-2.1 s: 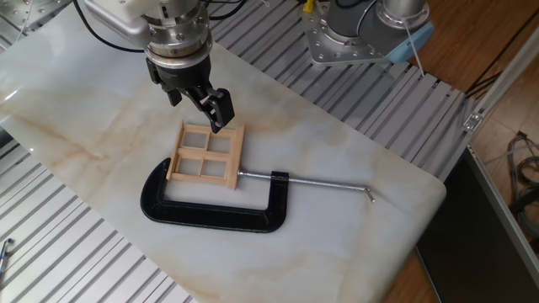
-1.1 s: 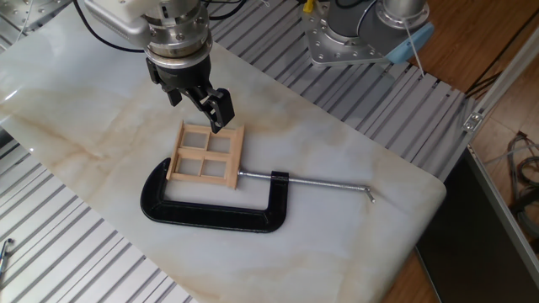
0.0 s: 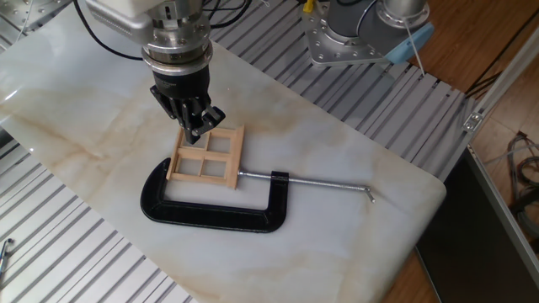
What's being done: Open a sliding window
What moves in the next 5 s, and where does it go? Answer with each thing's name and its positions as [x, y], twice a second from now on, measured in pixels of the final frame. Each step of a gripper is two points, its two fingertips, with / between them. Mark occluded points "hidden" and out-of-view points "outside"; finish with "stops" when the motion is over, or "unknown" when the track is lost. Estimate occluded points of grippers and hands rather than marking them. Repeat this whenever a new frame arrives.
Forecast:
gripper: [194, 138]/[194, 138] [194, 139]/[194, 139] [198, 140]/[197, 140] [203, 138]/[203, 138] [202, 134]/[202, 134] [200, 134]/[199, 134] [199, 135]/[198, 135] [200, 133]/[200, 133] [201, 126]/[201, 126] [195, 126]/[195, 126] [193, 123]/[192, 123]

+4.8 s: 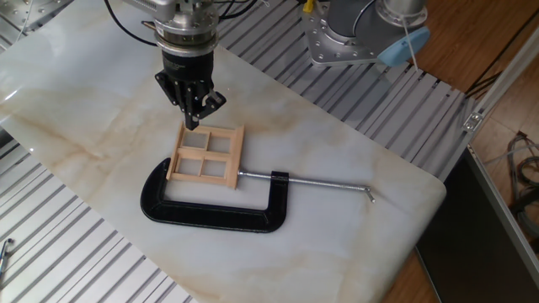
gripper: [193, 125]/[193, 125] [195, 122]/[194, 121] [198, 103]/[198, 103] [200, 97]/[200, 97] [198, 88]/[198, 88] [195, 85]/[195, 85] [192, 104]/[192, 104] [199, 121]/[198, 121] [200, 127]/[200, 127] [202, 132]/[201, 132] [203, 135]/[202, 135]

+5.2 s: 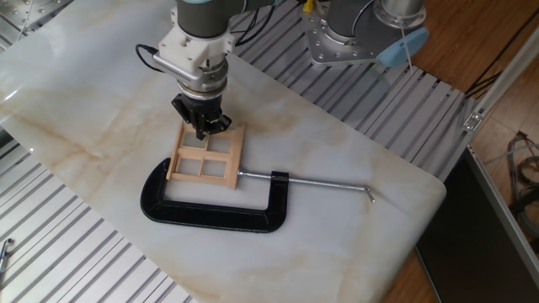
wooden sliding window sash: [195, 141] [195, 141] [195, 141] [196, 141] [200, 141] [203, 142] stops
gripper: [202, 136]/[202, 136] [202, 139]/[202, 138] [203, 140]/[203, 140] [204, 140]/[204, 140] [208, 141]/[207, 141] [211, 140]/[211, 140] [216, 140]/[215, 140] [221, 141]/[220, 141] [220, 141]/[220, 141] [216, 139]/[216, 139] [216, 140]/[215, 140]

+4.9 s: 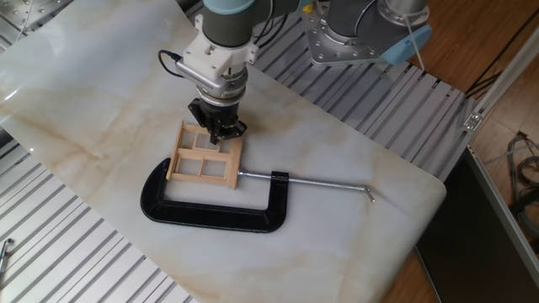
wooden sliding window sash: [207, 142] [208, 142] [210, 142] [211, 142] [214, 143] [216, 143] stops
gripper: [216, 140]/[215, 140] [216, 141]/[215, 141] [219, 142]/[218, 142] [220, 142]/[220, 142] [222, 142]/[222, 142] [225, 143]/[225, 142] [230, 145]/[229, 144] [230, 145]/[230, 145] [225, 140]/[225, 140] [208, 137]/[208, 136] [187, 133]/[187, 133]

